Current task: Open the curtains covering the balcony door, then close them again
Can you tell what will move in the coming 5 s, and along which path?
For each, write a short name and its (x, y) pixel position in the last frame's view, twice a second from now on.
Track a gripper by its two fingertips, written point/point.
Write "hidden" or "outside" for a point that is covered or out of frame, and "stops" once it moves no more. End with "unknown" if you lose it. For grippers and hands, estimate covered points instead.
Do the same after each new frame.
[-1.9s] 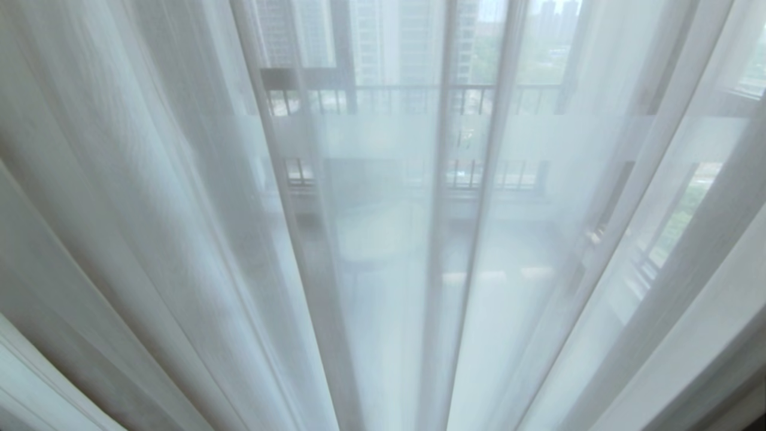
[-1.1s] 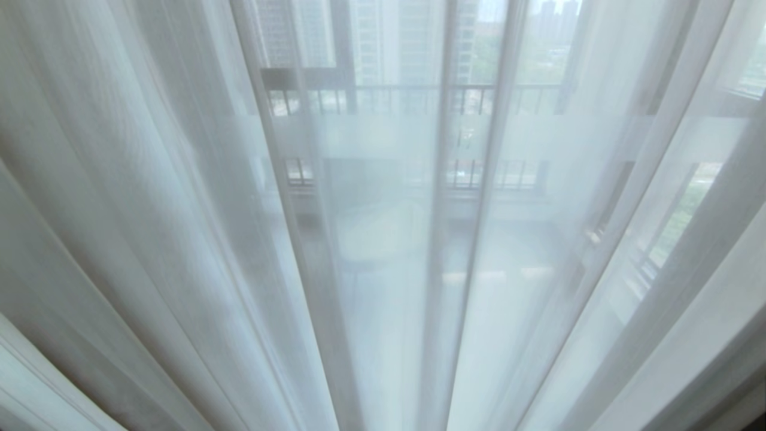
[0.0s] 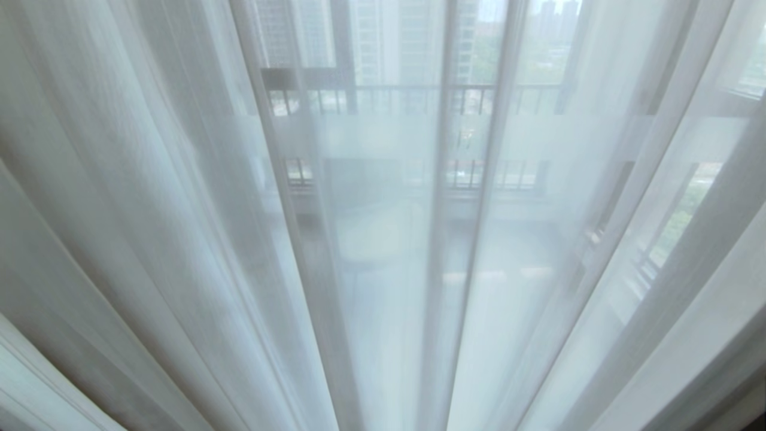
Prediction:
brown blackout curtain: hidden hidden hidden hidden (10, 420) (18, 413) (23, 408) (28, 403) (38, 393) (50, 376) (59, 355)

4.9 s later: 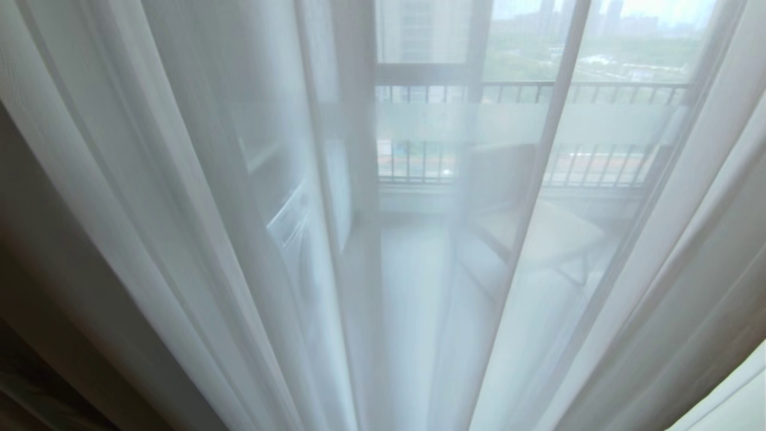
brown blackout curtain: (57, 358) (66, 334) (69, 323) stops

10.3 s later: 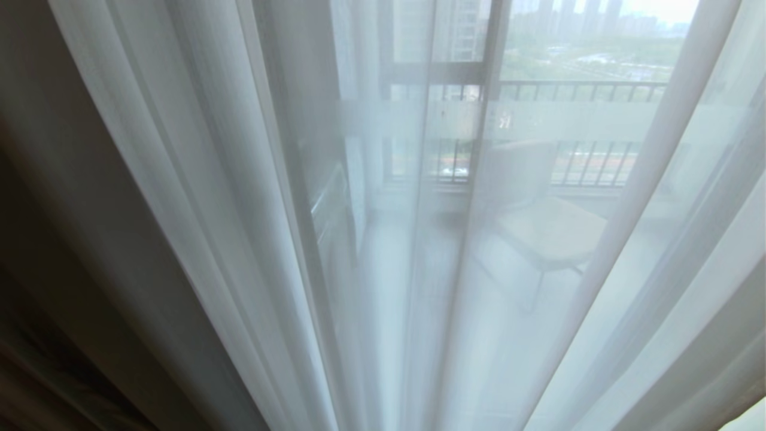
brown blackout curtain: (69, 323) (69, 323) (69, 323) (69, 323) (70, 323) (71, 323) (74, 322) (77, 313) (82, 300) (89, 286) (95, 272)
robot's left gripper: outside outside outside outside outside outside outside (13, 126)/(17, 124) (45, 119)/(49, 118) (82, 121)/(86, 120) (114, 131)/(118, 130)

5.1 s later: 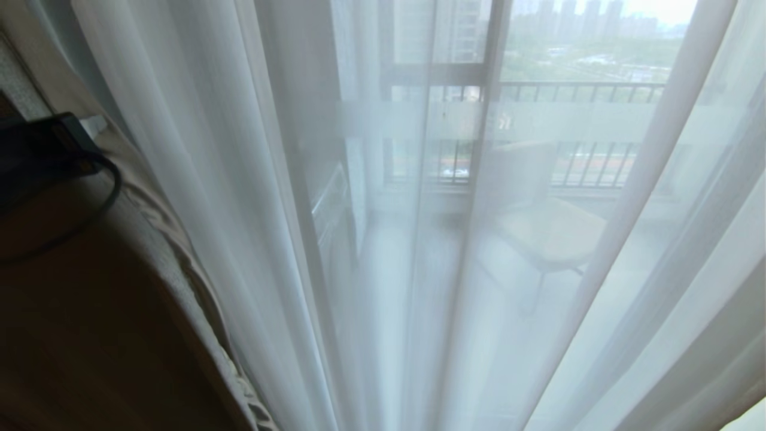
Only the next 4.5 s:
brown blackout curtain: (96, 271) (103, 257) (112, 247) (119, 240) (129, 234) (139, 230) (146, 228) (154, 226) (162, 224) (165, 223)
robot's left gripper: (116, 131)/(120, 130) (138, 126)/(141, 125) (171, 129)/(174, 129) (184, 124)/(187, 124) (218, 120)/(221, 120) (241, 110)/(244, 110) (261, 111)/(264, 112) (283, 115)/(287, 116) (299, 115)/(303, 115) (323, 119)/(326, 120)

